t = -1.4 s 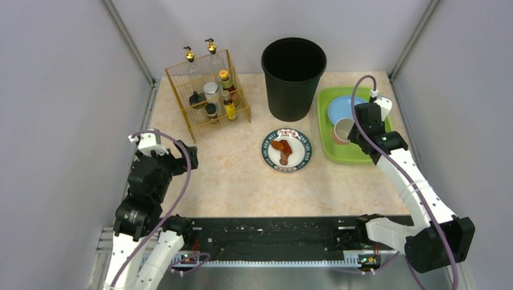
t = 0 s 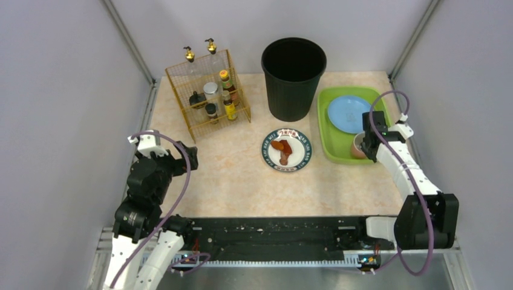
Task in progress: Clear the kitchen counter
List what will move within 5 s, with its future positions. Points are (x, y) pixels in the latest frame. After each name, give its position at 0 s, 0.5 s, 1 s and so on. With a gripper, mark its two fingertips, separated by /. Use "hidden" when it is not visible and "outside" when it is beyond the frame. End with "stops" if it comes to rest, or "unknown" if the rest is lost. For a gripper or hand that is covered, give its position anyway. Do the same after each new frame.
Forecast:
orange food piece: (277, 145) (277, 145) (277, 145) (277, 145) (277, 145) (277, 145) (277, 145) (277, 145) (276, 145) (273, 143) (264, 151)
dark red meat piece: (286, 147) (286, 147) (286, 147) (286, 147) (286, 147) (286, 147) (286, 147) (286, 147) (286, 147) (283, 145) (276, 143)
robot's right gripper: (372, 153)/(372, 153) (372, 152)/(373, 153) (373, 144)/(380, 152) (355, 126)/(372, 136) (309, 147)/(324, 152) (304, 166)/(316, 173) (301, 164)/(311, 171) (297, 164)/(306, 172) (293, 161)/(301, 168) (294, 161)/(297, 164) (293, 160)/(293, 160)

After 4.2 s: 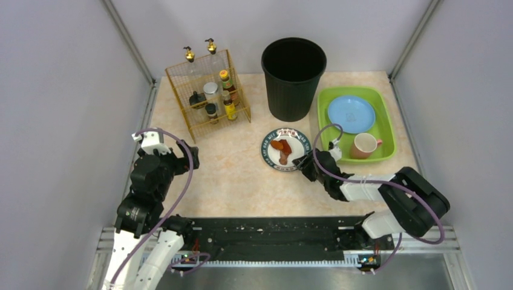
white plate with green patterned rim: (285, 149) (281, 146) (276, 149) (273, 155) (268, 153) (262, 126) (264, 78) (287, 45) (306, 37) (313, 39) (312, 41)
orange food piece: (276, 145) (272, 142) (264, 156) (263, 165) (258, 164) (251, 138) (252, 90) (273, 55) (292, 50) (298, 57) (296, 66)
dark red meat piece: (285, 147) (281, 143) (274, 146) (271, 153) (265, 151) (259, 123) (261, 76) (283, 44) (300, 40) (304, 47) (301, 55)
brown chicken drumstick: (283, 159) (279, 155) (276, 159) (274, 165) (270, 163) (264, 137) (265, 91) (284, 59) (302, 53) (309, 58) (308, 64)
robot's right gripper: (294, 161)/(300, 166) (294, 161)/(295, 162) (292, 161)/(292, 161) (291, 165)/(291, 165) (288, 163)/(288, 163) (284, 136)/(285, 136) (283, 88)/(284, 88) (305, 58)/(305, 58) (324, 48)/(324, 48) (331, 52)/(331, 53) (329, 49)/(330, 49)

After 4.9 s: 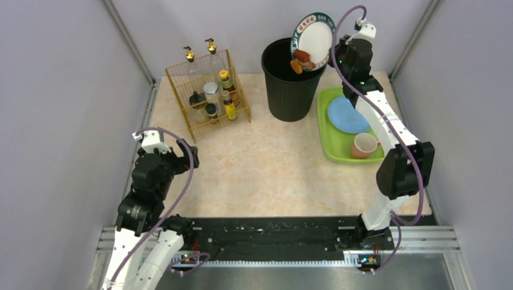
white plate with green patterned rim: (313, 42) (309, 40) (330, 23) (366, 51) (360, 95) (354, 104) (350, 110) (350, 111) (350, 115) stops
robot's right gripper: (330, 49)/(331, 49) (328, 45)/(328, 45) (353, 30)/(353, 30) (386, 63)/(386, 63) (377, 104)/(377, 105) (369, 114)/(369, 114) (363, 117)/(365, 121) (361, 113)/(366, 123) (363, 121)/(370, 130) (369, 104)/(379, 114) (324, 103)/(339, 106)

